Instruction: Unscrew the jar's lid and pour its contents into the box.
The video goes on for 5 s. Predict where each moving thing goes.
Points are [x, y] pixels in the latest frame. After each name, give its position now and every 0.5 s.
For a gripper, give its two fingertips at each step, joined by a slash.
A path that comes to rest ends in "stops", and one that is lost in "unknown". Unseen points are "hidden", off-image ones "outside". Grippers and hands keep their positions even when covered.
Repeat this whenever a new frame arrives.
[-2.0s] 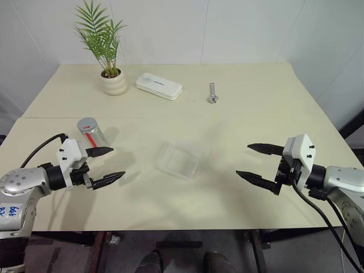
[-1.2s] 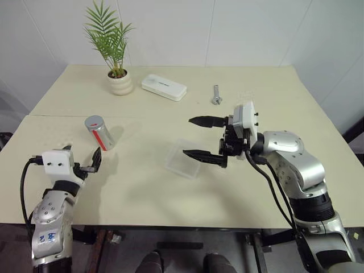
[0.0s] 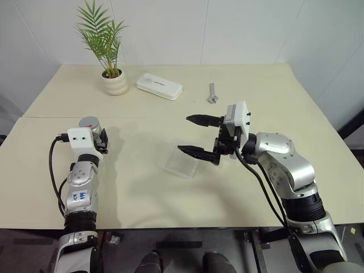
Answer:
silver jar with red stripe: [94, 135] [112, 116] [160, 139] [169, 139] [176, 143] [176, 145] [173, 141] [171, 138] [169, 139] stops
gray lid with red mark: [88, 123] [106, 105] [157, 124] [167, 125] [175, 129] [177, 131] [173, 126] [169, 122] [168, 123] stops
left gripper: [85, 129]/[104, 128] [101, 115]/[121, 113] [157, 131]/[170, 140] [165, 131]/[178, 142] [173, 135]/[186, 149] [173, 135]/[186, 152] [170, 132]/[183, 147] [168, 129]/[180, 143] [167, 130]/[179, 144] stops
right gripper: [186, 118]/[177, 146] [192, 119]/[181, 144] [173, 105]/[160, 127] [166, 112]/[155, 129] [170, 118]/[165, 136] [173, 121]/[176, 144] [166, 112]/[164, 138] [161, 106]/[155, 133] [187, 103]/[182, 128] [194, 105]/[190, 129] [163, 112]/[156, 137]

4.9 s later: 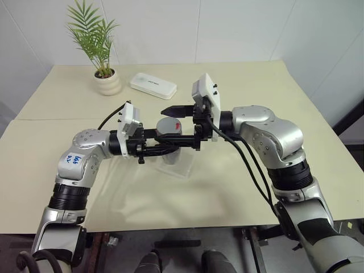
silver jar with red stripe: [169, 142] [169, 140] [168, 140] [168, 141] [168, 141] [168, 141] [167, 142] [167, 144] [167, 143] [167, 144] [157, 139]
gray lid with red mark: [169, 126] [168, 124] [168, 125] [167, 126] [167, 126] [167, 126] [167, 127] [166, 128] [166, 127] [171, 89] [243, 129]
left gripper: [167, 133]/[179, 147] [166, 131]/[179, 146] [166, 132]/[178, 146] [165, 133]/[178, 147] [165, 133]/[178, 147] [165, 133]/[178, 147] [165, 134]/[178, 148] [164, 135]/[177, 149] [164, 135]/[177, 149] [164, 135]/[176, 148] [154, 131]/[167, 143]
right gripper: [160, 113]/[154, 138] [172, 109]/[166, 134] [185, 107]/[181, 131] [172, 111]/[167, 134] [162, 111]/[156, 135] [169, 111]/[165, 135] [177, 114]/[175, 139] [167, 113]/[164, 137] [163, 115]/[159, 136] [168, 81]/[165, 94] [243, 123]/[233, 130]

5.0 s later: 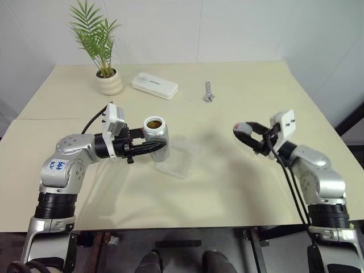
silver jar with red stripe: [157, 139] [157, 132] [153, 125] [154, 118] [157, 115] [160, 114] [154, 120] [136, 119] [118, 117] [88, 121] [74, 129]
gray lid with red mark: [243, 129] [249, 143] [252, 148] [254, 147] [254, 147] [255, 147] [252, 146] stops
left gripper: [154, 131]/[167, 143] [154, 125]/[168, 136] [151, 118]/[162, 129] [161, 107]/[162, 121] [165, 105]/[163, 120] [167, 105]/[163, 121] [161, 110]/[162, 123] [135, 112]/[144, 119] [110, 114]/[126, 114] [75, 124]/[96, 123] [57, 140]/[82, 140]
right gripper: [243, 123]/[233, 130] [257, 131]/[240, 140] [230, 138]/[219, 158] [226, 138]/[213, 158] [226, 136]/[212, 154] [225, 133]/[211, 150] [224, 133]/[210, 148] [225, 133]/[211, 149] [225, 133]/[212, 150] [224, 133]/[211, 153] [221, 134]/[211, 158]

